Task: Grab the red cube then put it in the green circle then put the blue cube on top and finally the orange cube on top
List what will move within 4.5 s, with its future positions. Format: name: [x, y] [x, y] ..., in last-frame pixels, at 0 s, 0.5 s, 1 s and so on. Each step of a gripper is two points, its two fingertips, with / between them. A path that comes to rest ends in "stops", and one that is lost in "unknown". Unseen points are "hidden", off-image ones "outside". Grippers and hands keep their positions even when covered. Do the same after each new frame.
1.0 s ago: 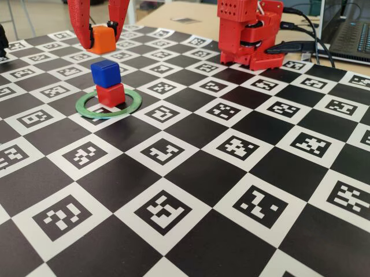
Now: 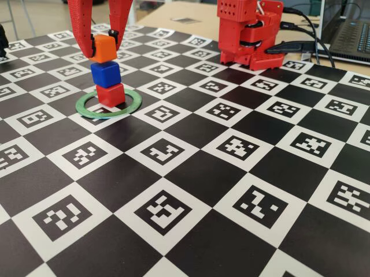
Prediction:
red robot gripper: [91, 57]/[115, 49] [92, 59]/[116, 51] [93, 61]/[117, 53] [70, 31]/[119, 34] [103, 15]/[131, 21] [143, 32]/[147, 34] [164, 53]/[165, 52] [187, 66]/[185, 67] [205, 77]/[202, 78] [206, 78]/[202, 79]

